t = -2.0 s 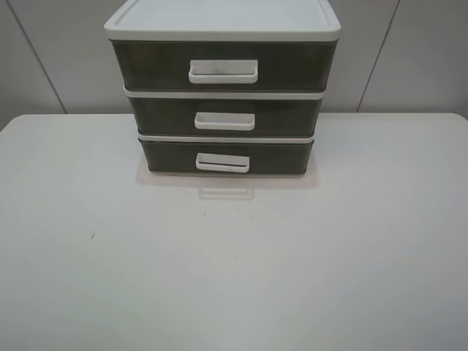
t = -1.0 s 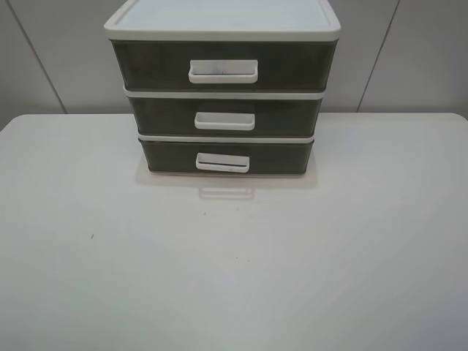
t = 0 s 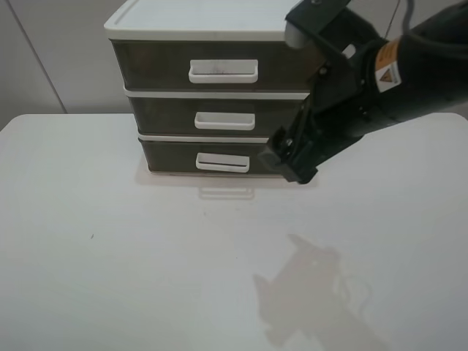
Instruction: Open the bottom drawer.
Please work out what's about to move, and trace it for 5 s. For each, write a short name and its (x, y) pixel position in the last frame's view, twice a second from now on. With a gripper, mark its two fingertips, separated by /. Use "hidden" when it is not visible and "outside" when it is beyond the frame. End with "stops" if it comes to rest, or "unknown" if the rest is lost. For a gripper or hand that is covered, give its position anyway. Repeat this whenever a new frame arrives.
black robot gripper: (260, 157)/(260, 153) (219, 199)/(220, 193) (224, 229)/(225, 200) (207, 242)/(209, 192) (202, 211)/(207, 164) (215, 204)/(217, 155) (216, 198)/(219, 153) (221, 193)/(224, 150) (220, 194)/(223, 150) (221, 192)/(224, 151) (224, 182)/(225, 157)

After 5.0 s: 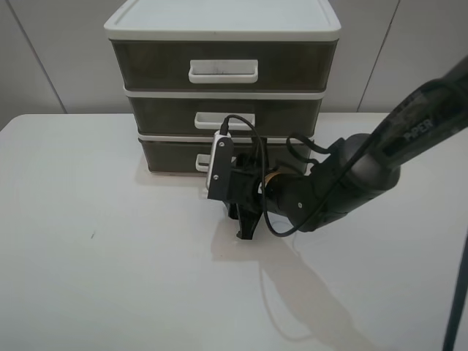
smoky plastic drawer with white handle: (225, 155) (225, 156) (225, 162) (225, 169) (224, 174) (224, 177) stops
black robot gripper: (224, 181)/(225, 158) (226, 173)/(226, 165) (225, 182)/(225, 176) (225, 195)/(225, 189) (224, 205)/(224, 199) (223, 213)/(223, 206) (222, 220)/(222, 212) (219, 225)/(220, 198) (216, 230)/(219, 183) (270, 171)/(271, 153) outside

